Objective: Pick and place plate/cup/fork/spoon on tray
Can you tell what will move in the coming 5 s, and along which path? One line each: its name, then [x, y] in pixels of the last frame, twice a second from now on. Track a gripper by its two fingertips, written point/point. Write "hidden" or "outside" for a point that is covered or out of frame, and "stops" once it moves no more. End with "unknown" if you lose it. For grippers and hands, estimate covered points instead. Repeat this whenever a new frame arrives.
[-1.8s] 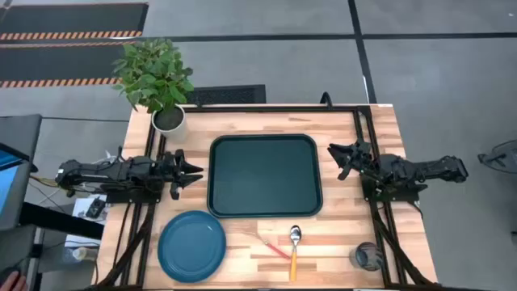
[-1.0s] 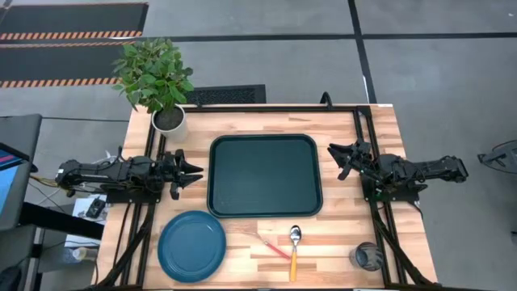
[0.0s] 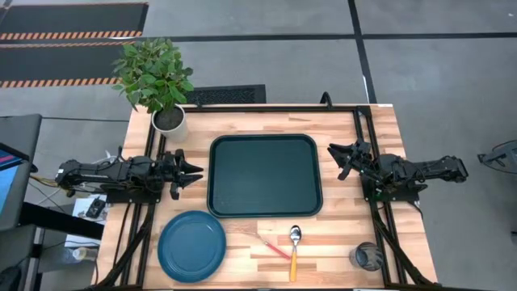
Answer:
clear glass cup: [366, 256] [366, 256] [366, 256] [366, 256] [366, 256] [366, 256] [366, 256] [366, 256] [367, 253] [344, 206] [320, 157]
robot's left gripper: [203, 170]/[203, 176] [203, 167]/[203, 172] [197, 165]/[193, 172] [203, 152]/[202, 158] [205, 160]/[205, 166] stops
robot's right gripper: [327, 149]/[329, 145] [327, 147]/[330, 144] [349, 128]/[349, 124] [334, 139]/[340, 130] [362, 204]/[368, 197] [380, 229]/[390, 219] [370, 244]/[380, 232] [368, 250]/[378, 237] [374, 242]/[375, 240] [355, 219]/[355, 219] [323, 150]/[323, 149]

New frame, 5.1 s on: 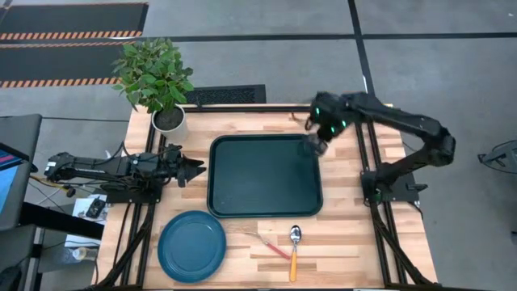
blue plate: [191, 247] [191, 247] [191, 247] [191, 247] [191, 247] [191, 247] [191, 244] [203, 240] [222, 227] [233, 215] [234, 209]
robot's left gripper: [204, 163]/[206, 168] [204, 163]/[206, 169] [203, 164]/[206, 169] [203, 164]/[206, 169] [200, 186]/[201, 192] [189, 205]/[191, 214] [186, 208]/[188, 213] [185, 218]/[185, 218] [200, 204]/[200, 204] [209, 193]/[209, 193] [210, 189]/[210, 189]
robot's right gripper: [318, 138]/[318, 138] [309, 136]/[310, 136] [308, 133]/[309, 132] [305, 135]/[310, 129] [301, 123]/[308, 115] [291, 143]/[295, 133] [289, 148]/[294, 137] [289, 162]/[294, 151] [288, 203]/[295, 193] [273, 203]/[282, 196] [266, 206]/[274, 199]

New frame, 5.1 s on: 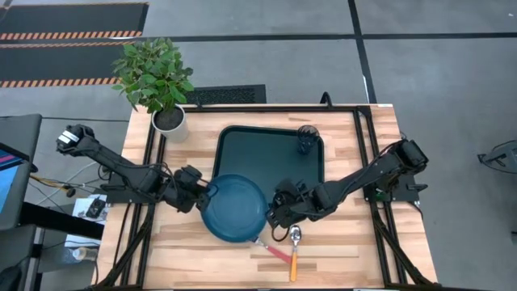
blue plate: [234, 208] [239, 204] [244, 199] [266, 194] [282, 179] [289, 178] stops
robot's left gripper: [209, 188]/[209, 188] [213, 186]/[213, 186] [215, 184]/[215, 184] [215, 175]/[219, 180] [211, 171]/[218, 178] [210, 170]/[217, 177] [210, 170]/[217, 177] [210, 170]/[217, 176] [209, 174]/[216, 181] [210, 175]/[216, 182] [216, 185]/[216, 186]
robot's right gripper: [268, 205]/[276, 198] [271, 202]/[279, 194] [273, 196]/[274, 195] [293, 179]/[293, 179] [312, 173]/[312, 172] [317, 176]/[317, 176] [319, 177]/[322, 177] [318, 178]/[324, 177] [314, 186]/[323, 184] [306, 225]/[313, 222] [297, 245]/[303, 240]

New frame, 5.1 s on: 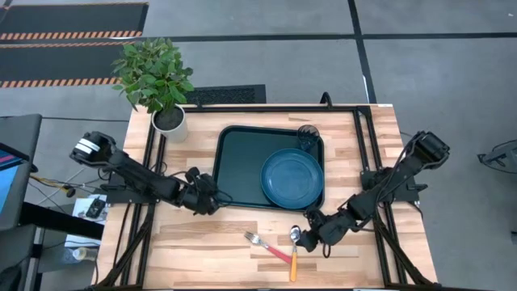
spoon with orange handle: [294, 252] [294, 252] [294, 252] [294, 252] hidden hidden [260, 246] [258, 245] [257, 244] [254, 243] [253, 246]
robot's left gripper: [217, 187]/[217, 187] [219, 196]/[219, 196] [223, 198]/[225, 201] [222, 193]/[226, 201] [221, 192]/[226, 200] [233, 199]/[235, 207] [238, 207]/[235, 220] [234, 209]/[233, 221] [237, 213]/[237, 221] [238, 216]/[237, 223] [238, 219]/[237, 224]
robot's right gripper: [295, 244]/[301, 240] [296, 240]/[302, 234] [298, 242]/[307, 237] [290, 250]/[301, 245] [298, 245]/[299, 245] [289, 235]/[289, 235] [258, 247]/[258, 247] [254, 241]/[254, 241] [253, 241]/[253, 241] [251, 239]/[251, 239] [246, 238]/[246, 238]

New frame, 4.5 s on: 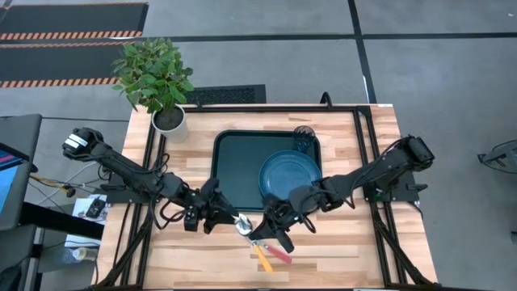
spoon with orange handle: [254, 243] [253, 246] [251, 244] [252, 228] [252, 213] [246, 203] [239, 195] [234, 192] [237, 193] [239, 195] [235, 185]
robot's left gripper: [238, 216]/[237, 223] [238, 219]/[237, 224] [236, 224]/[236, 224] [241, 209]/[241, 209] [230, 194]/[230, 194] [225, 183]/[225, 183] [218, 176]/[218, 176] [217, 178]/[217, 178] [224, 178]/[224, 178] stops
robot's right gripper: [251, 239]/[251, 239] [246, 238]/[246, 238] [247, 238]/[247, 238] [250, 235]/[249, 230] [253, 223]/[253, 215] [258, 222]/[259, 214] [268, 225]/[269, 216] [241, 185]/[242, 176] [226, 184]/[227, 175] [226, 184]/[227, 175] [227, 180]/[227, 178]

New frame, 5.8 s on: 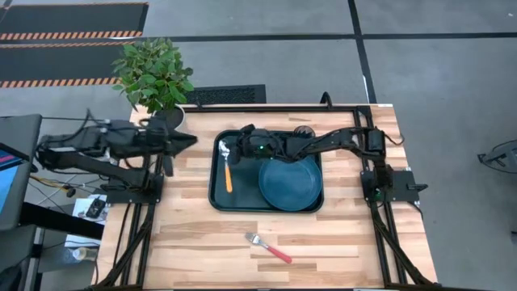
spoon with orange handle: [226, 166] [228, 169] [229, 173] stops
robot's left gripper: [199, 139]/[199, 141] [205, 145]/[206, 146] [211, 148]/[212, 150] [211, 148]/[212, 149] [210, 151]/[210, 153] [213, 160]/[213, 162] stops
robot's right gripper: [224, 147]/[224, 147] [226, 152]/[226, 152] [228, 155]/[228, 155] [228, 157]/[231, 155] [241, 160]/[246, 154] [261, 216]/[265, 208] [259, 237]/[264, 225] [260, 241]/[264, 230] [260, 243]/[263, 232] [260, 249]/[263, 239] [263, 238]/[263, 237]

